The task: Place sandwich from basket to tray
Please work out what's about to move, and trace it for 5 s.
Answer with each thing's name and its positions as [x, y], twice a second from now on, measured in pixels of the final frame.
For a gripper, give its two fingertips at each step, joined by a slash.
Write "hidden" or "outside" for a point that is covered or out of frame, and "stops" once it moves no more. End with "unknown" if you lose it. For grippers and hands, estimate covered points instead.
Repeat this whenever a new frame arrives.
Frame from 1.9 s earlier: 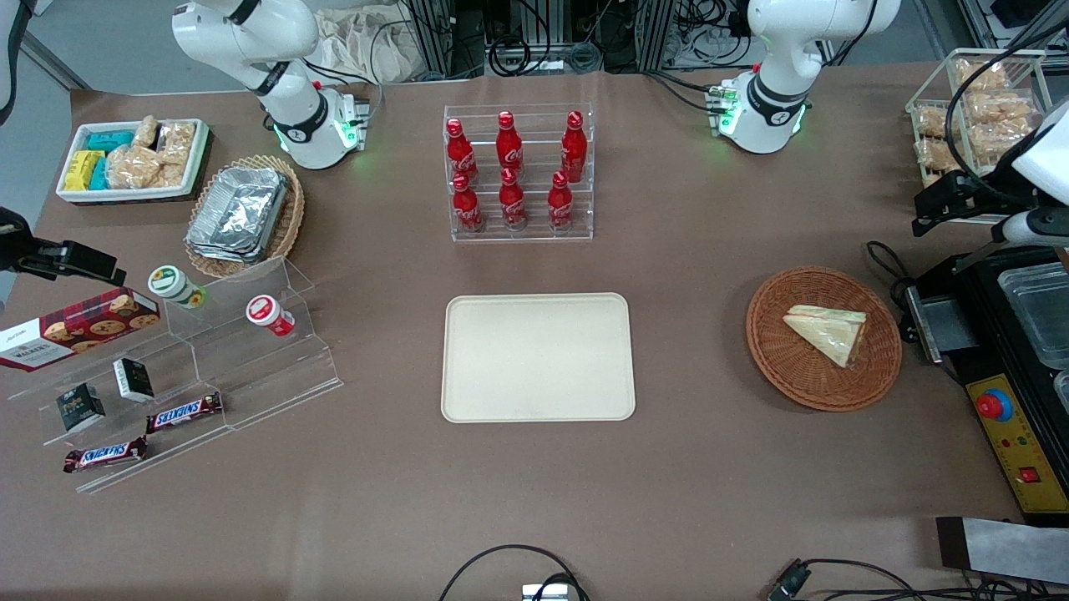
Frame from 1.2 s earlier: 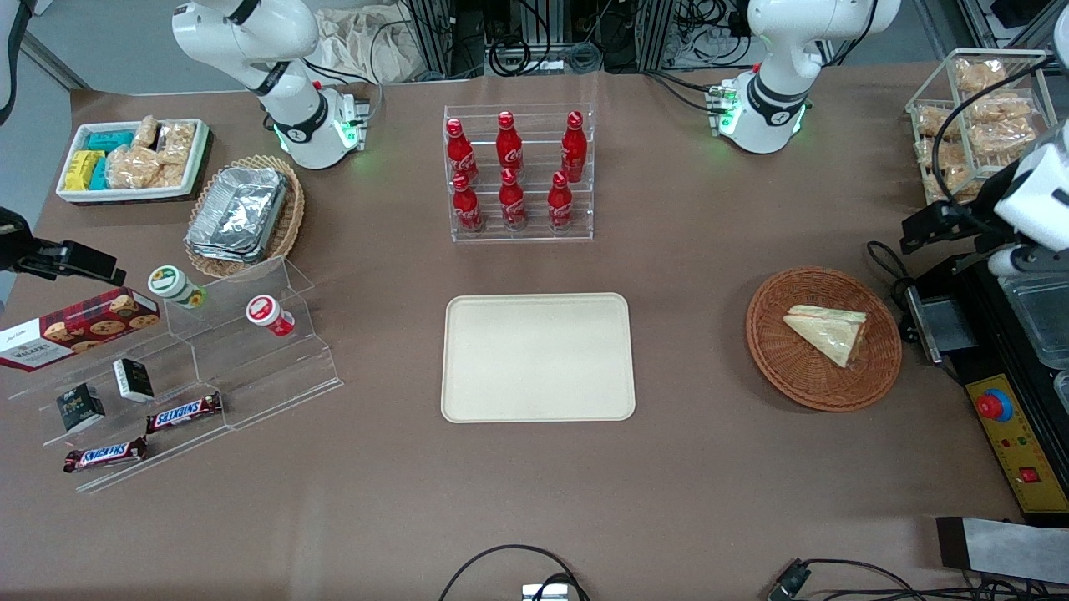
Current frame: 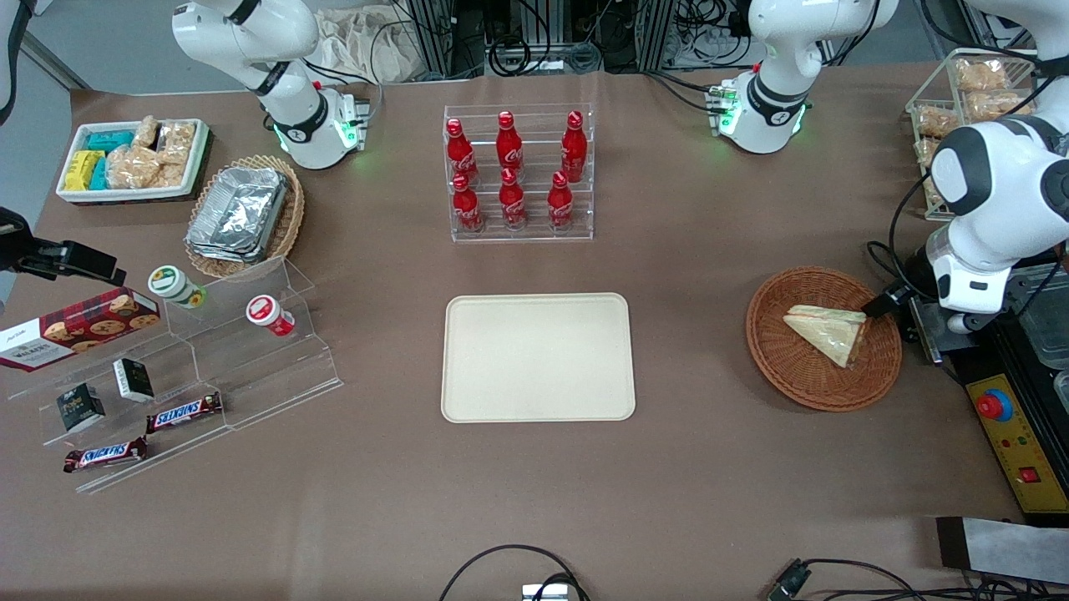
wrapped triangular sandwich: [830, 332] [830, 332] [830, 332] [830, 332] [827, 332] [824, 332] [819, 324] [760, 326] [702, 330] [650, 335] [613, 342]
gripper: [867, 312]/[902, 284] [855, 327]/[884, 298] [850, 334]/[877, 305] [841, 339]/[867, 310] [838, 335]/[849, 323] [839, 335]/[845, 329] [833, 325]/[840, 322] [770, 324]/[778, 322] [706, 315]/[715, 314] [657, 324]/[665, 325] [608, 336]/[616, 337]

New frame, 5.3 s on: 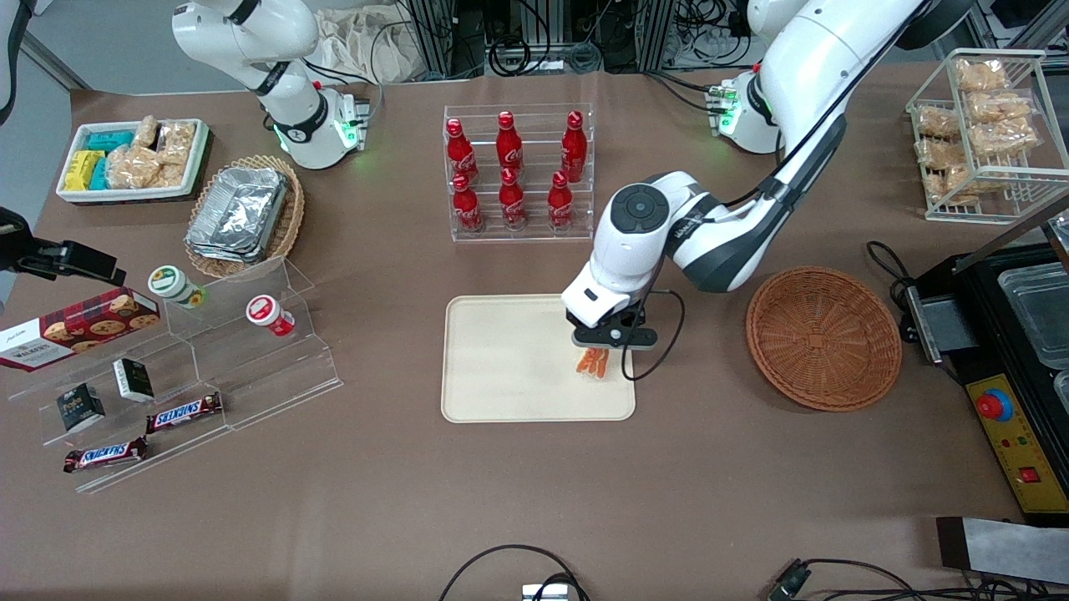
gripper: [593, 337]/[600, 337] [590, 342]/[597, 342] [589, 346]/[596, 346] [588, 348]/[598, 348] [575, 347]/[609, 347] [576, 367]/[616, 364] [598, 380]/[642, 369] [627, 392]/[678, 371] [673, 399]/[728, 377] [716, 396]/[773, 375] [776, 386]/[838, 372]

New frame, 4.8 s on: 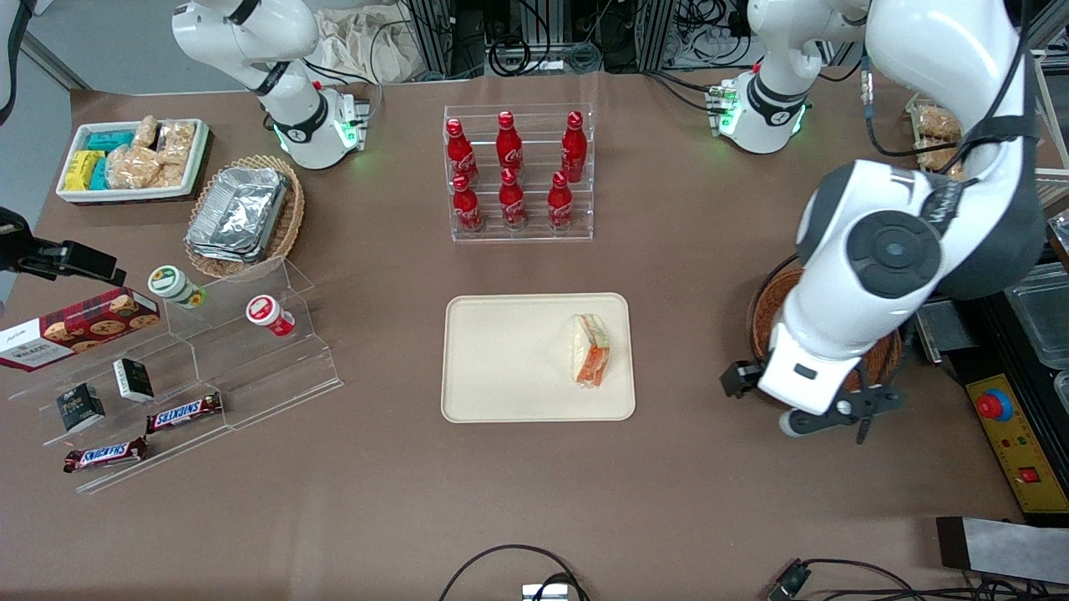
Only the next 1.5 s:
gripper: [741, 393]/[801, 376] [822, 363]/[889, 356] [875, 306]/[948, 305] [899, 252]/[975, 253]

